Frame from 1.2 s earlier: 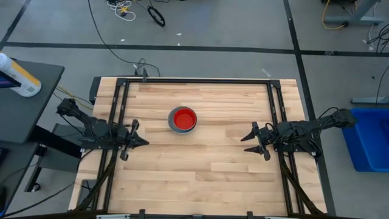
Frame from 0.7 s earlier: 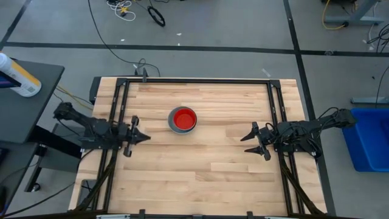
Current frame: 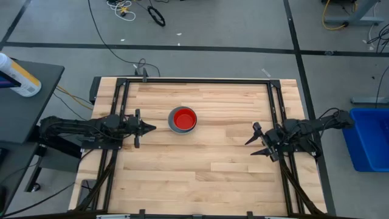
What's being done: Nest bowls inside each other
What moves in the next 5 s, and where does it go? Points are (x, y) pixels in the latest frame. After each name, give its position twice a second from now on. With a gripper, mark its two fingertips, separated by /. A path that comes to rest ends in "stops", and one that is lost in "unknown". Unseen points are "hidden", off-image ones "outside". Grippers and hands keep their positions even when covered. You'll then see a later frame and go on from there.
robot's right gripper: (250, 155)/(244, 145) (248, 143)/(245, 133) (246, 145)/(244, 135) (248, 146)/(245, 135) (248, 146)/(245, 135) (247, 143)/(245, 133) (250, 152)/(246, 142) (243, 140)/(242, 128) (241, 135)/(241, 124) (239, 136)/(239, 127) (239, 136)/(239, 128)

